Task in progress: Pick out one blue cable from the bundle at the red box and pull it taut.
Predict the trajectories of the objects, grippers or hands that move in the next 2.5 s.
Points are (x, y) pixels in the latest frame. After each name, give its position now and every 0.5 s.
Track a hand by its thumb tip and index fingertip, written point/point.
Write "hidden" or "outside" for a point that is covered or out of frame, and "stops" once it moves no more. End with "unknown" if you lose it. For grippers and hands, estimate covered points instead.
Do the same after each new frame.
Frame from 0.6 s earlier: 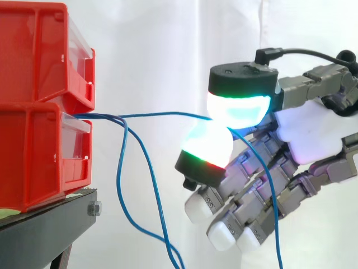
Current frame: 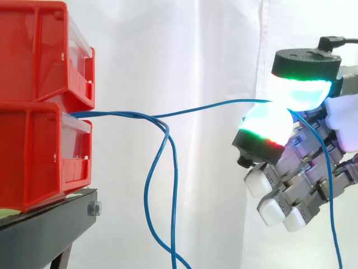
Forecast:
blue cable: (244, 100) (238, 89) (231, 78) (225, 66) stops
five-fingered robot hand: (291, 102)/(275, 111) (285, 90)/(269, 98) (280, 79)/(263, 85) (274, 67)/(257, 72) stops

